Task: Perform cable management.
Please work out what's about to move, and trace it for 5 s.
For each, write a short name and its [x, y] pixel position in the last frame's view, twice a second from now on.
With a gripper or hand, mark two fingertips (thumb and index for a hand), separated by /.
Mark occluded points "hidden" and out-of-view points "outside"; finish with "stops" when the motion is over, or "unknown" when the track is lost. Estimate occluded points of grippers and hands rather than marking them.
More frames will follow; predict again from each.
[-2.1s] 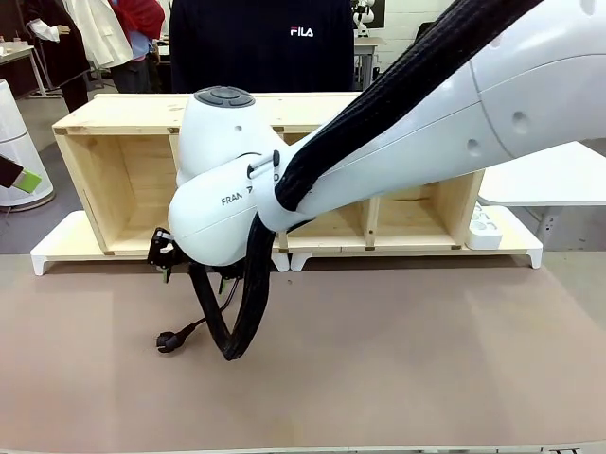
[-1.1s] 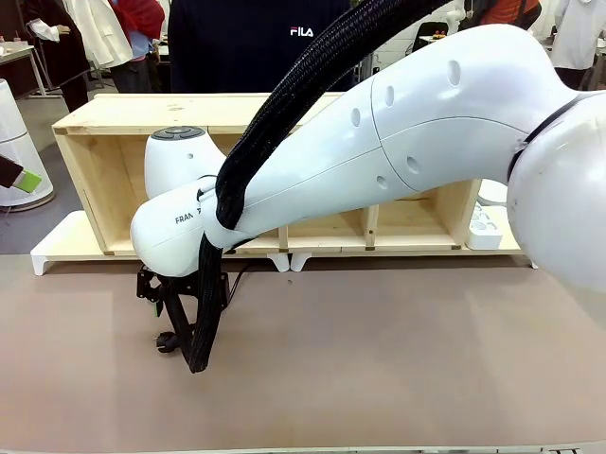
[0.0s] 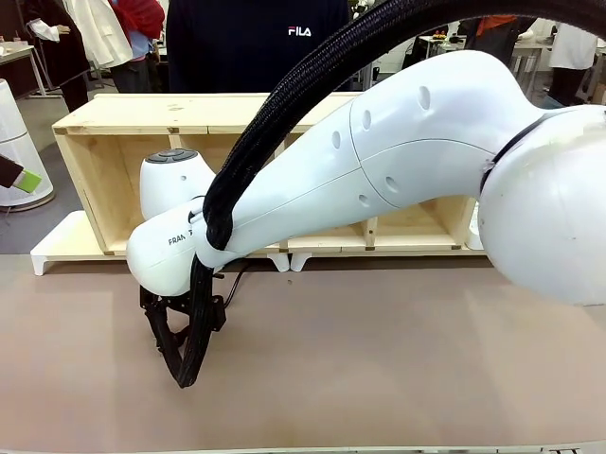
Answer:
black power cable with plug: [216, 310] [216, 310] [215, 310] [214, 310] [213, 309] [213, 309] [212, 309] [209, 307] [216, 308] [248, 311] [283, 311]
robot's right gripper: [205, 342]/[163, 328] [196, 343]/[169, 335] [186, 341]/[181, 340] [188, 342]/[181, 340] [188, 342]/[181, 340] [188, 342]/[181, 340] [188, 342]/[181, 340] [184, 344]/[176, 342] [190, 352]/[182, 351] [251, 354]/[242, 354] [302, 359]/[292, 359]

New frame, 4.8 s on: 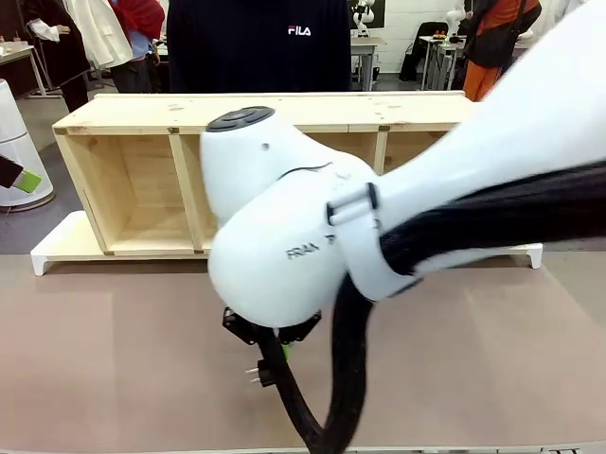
black power cable with plug: [269, 313] [303, 307] [338, 292] [341, 290] [345, 288] [360, 291] [375, 295] [421, 287] [431, 266] [435, 252] [428, 234]
robot's right gripper: [284, 356]/[274, 357] [327, 357]/[317, 356] [385, 347]/[375, 345] [396, 336]/[387, 332] [396, 335]/[386, 332] [398, 338]/[388, 335] [455, 329]/[444, 325] [571, 299]/[558, 294] [601, 259]/[589, 254] [588, 236]/[578, 232] [580, 194]/[570, 191]

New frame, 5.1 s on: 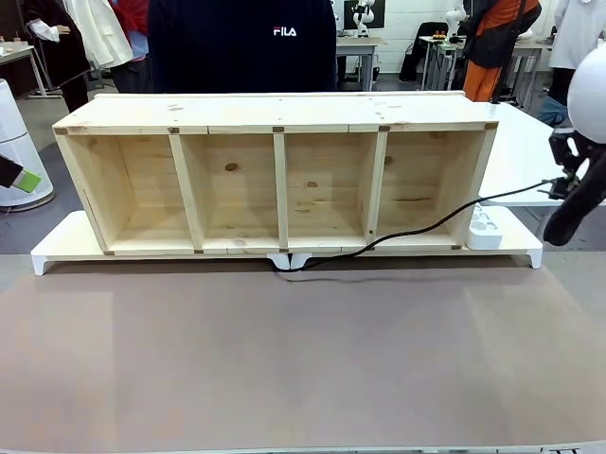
black power cable with plug: [427, 230] [412, 247] [417, 239] [417, 241] stops
hand on the right: outside outside outside outside outside outside outside [507, 149]/[498, 164] [511, 154]/[504, 174] [515, 159]/[509, 184] [517, 162]/[511, 182]
robot's right gripper: [573, 185]/[563, 182] [518, 167]/[510, 163] [524, 161]/[517, 159] [523, 165]/[516, 162] [523, 165]/[516, 162] [523, 165]/[515, 162] [523, 165]/[515, 162] [523, 165]/[515, 162] [523, 165]/[515, 162] [524, 166]/[516, 163] [534, 170]/[511, 162]

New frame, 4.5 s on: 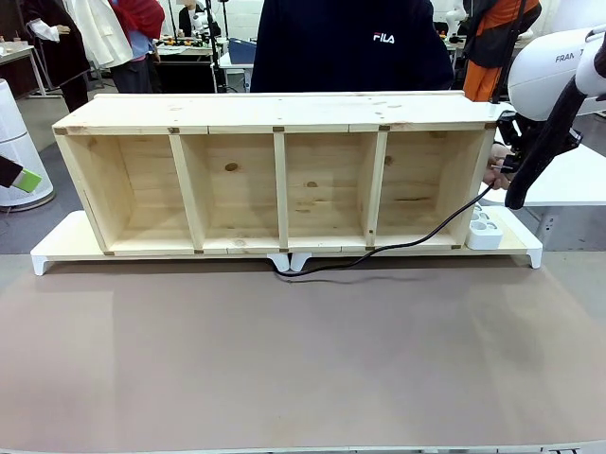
black power cable with plug: [417, 243] [416, 245] [415, 246] [415, 246] [416, 244] [417, 243] [419, 243] [422, 242] [429, 239] [441, 233] [440, 263]
hand on the right: [515, 159]/[509, 184] [517, 162]/[511, 182] [520, 165]/[513, 180] [523, 166]/[515, 178] [526, 165]/[519, 177] [529, 163]/[522, 176] [532, 158]/[525, 174] [535, 153]/[527, 171] [550, 148]/[546, 165] [574, 144]/[575, 157] [539, 133]/[545, 144]
robot's right gripper: [524, 166]/[516, 163] [534, 170]/[511, 162] [548, 169]/[504, 153] [558, 170]/[510, 154] stops

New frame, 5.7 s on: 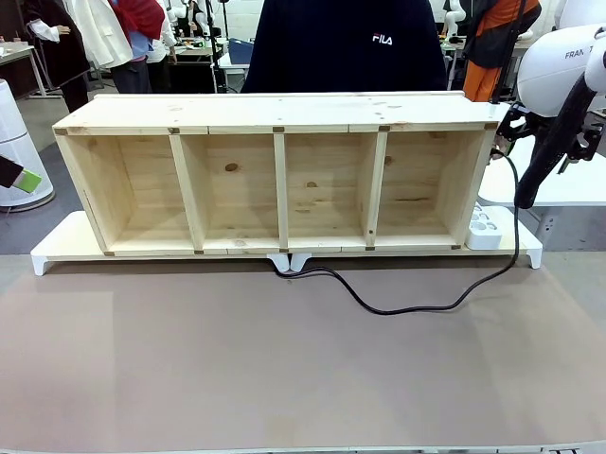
black power cable with plug: [450, 306] [449, 312] [448, 317] [444, 319] [443, 320] [442, 323] [440, 325] [439, 325] stops
hand on the right: [494, 148]/[500, 155] [488, 167]/[497, 177] [483, 185]/[493, 196] [480, 196]/[488, 202] [478, 199]/[488, 204] [479, 200]/[489, 205] [479, 200]/[489, 207] [479, 199]/[490, 206] [478, 199]/[492, 204] stops

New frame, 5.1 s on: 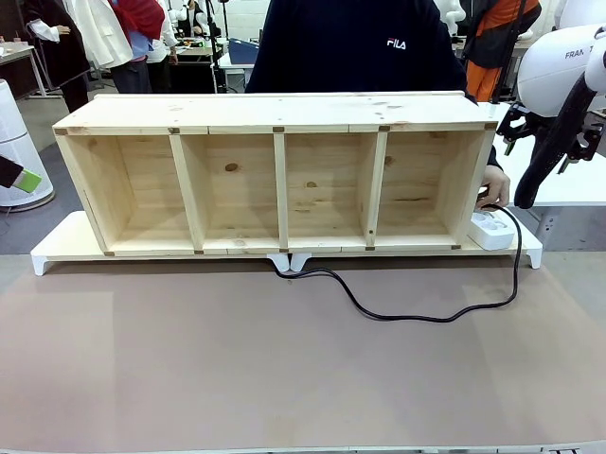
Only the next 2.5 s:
hand on the right: [477, 203]/[495, 207] [479, 201]/[493, 211] [480, 199]/[491, 215] [481, 187]/[486, 201] outside outside

